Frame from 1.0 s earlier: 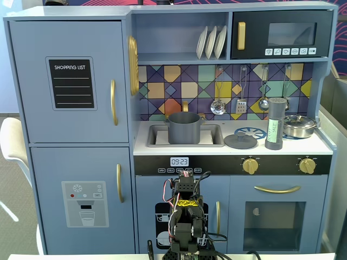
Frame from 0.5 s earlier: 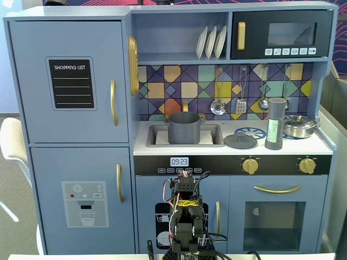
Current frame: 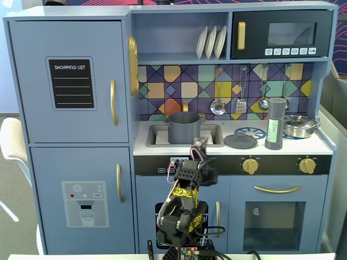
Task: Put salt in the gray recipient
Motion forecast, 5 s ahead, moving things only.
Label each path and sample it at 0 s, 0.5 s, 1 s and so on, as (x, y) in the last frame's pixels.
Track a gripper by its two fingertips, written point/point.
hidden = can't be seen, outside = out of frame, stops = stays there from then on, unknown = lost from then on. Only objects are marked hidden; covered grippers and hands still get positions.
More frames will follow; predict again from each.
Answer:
gray salt shaker with green label: (275, 123) (275, 123) (275, 123) (275, 123) (278, 122) (274, 106) (222, 90) (184, 87) (170, 84) (171, 85) (176, 95)
black robot gripper: (215, 170)/(205, 167) (265, 145)/(247, 137) (278, 130)/(258, 127) (289, 122)/(268, 119) (291, 119)/(271, 117) (282, 113)/(266, 105) (227, 100)/(220, 83) (181, 96)/(189, 79) (163, 91)/(178, 78) (163, 91)/(179, 79) (168, 101)/(183, 89)

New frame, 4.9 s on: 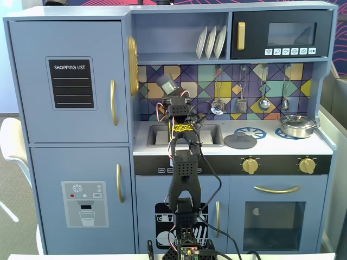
gray salt shaker with green label: (177, 96) (173, 89) (203, 95) (232, 101) (261, 106) (272, 121) (275, 123) stops
black robot gripper: (169, 102)/(184, 90) (165, 96)/(181, 84) (202, 99)/(205, 91) (238, 102)/(229, 97) (274, 105)/(253, 103) (285, 117)/(264, 115) (288, 119)/(267, 118) (290, 123)/(268, 121) (266, 136)/(248, 132) (196, 149)/(185, 148) (191, 166)/(185, 165)

